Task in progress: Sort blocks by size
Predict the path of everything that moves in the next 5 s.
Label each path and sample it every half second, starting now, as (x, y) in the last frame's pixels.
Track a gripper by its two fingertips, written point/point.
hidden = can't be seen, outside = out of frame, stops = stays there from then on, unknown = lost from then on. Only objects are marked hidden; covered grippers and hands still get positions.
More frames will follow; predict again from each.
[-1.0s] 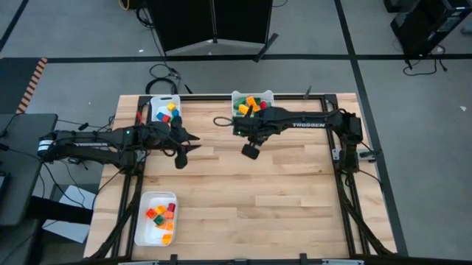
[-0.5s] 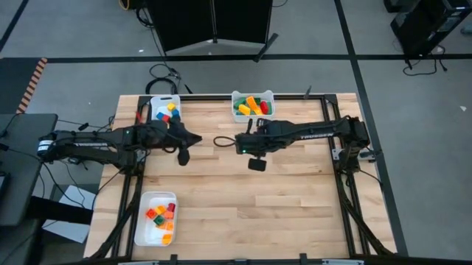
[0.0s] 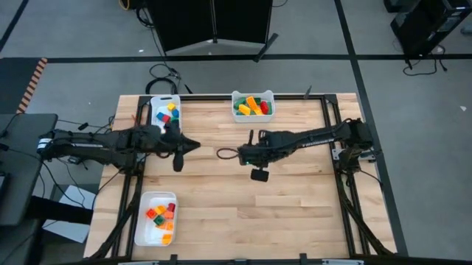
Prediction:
robot's left gripper: (201, 144)/(201, 145) (194, 158)/(194, 160) (189, 155)/(189, 156) (185, 152)/(185, 154) (184, 150)/(184, 152) (185, 158)/(185, 160) stops
robot's right gripper: (257, 157)/(258, 154) (258, 165)/(259, 161) (259, 160)/(260, 156) (260, 159)/(261, 156) (259, 158)/(260, 155) (269, 162)/(269, 158) (285, 167)/(284, 164) (290, 171)/(289, 168) (291, 167)/(290, 164) (291, 163)/(291, 159) (296, 157)/(295, 154)

